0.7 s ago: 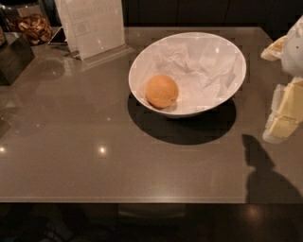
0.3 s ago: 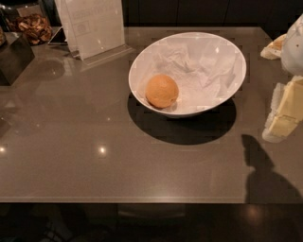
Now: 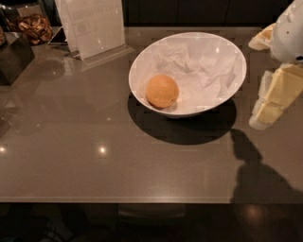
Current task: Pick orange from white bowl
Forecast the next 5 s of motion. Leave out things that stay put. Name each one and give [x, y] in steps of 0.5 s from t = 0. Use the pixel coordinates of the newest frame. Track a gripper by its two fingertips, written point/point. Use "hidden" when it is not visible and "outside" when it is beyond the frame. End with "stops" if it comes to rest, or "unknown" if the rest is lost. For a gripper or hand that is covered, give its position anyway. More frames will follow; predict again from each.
robot gripper: [255, 126]/[250, 45] [226, 105]/[222, 37] [217, 98]/[214, 34] [213, 99]/[210, 37] [198, 101]/[194, 43] [194, 101]/[190, 45] [190, 101]/[186, 47] [184, 100]/[180, 51] [175, 97]/[171, 58] [171, 94]/[168, 67] [167, 100]/[163, 66]

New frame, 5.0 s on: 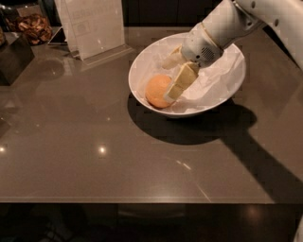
orange: [162, 91] [162, 91] [162, 91] [162, 91] [162, 91] [162, 91] [162, 90] [165, 86] [176, 80] [192, 73] [211, 65]
robot gripper: [167, 100]/[163, 66] [164, 102]/[160, 69] [161, 104]/[157, 73] [159, 106]/[155, 77] [158, 106]/[155, 79] [158, 104]/[156, 81] [157, 104]/[157, 81] [161, 100]/[159, 73] [171, 95]/[168, 66] [186, 90]/[181, 59] [203, 87]/[197, 50]

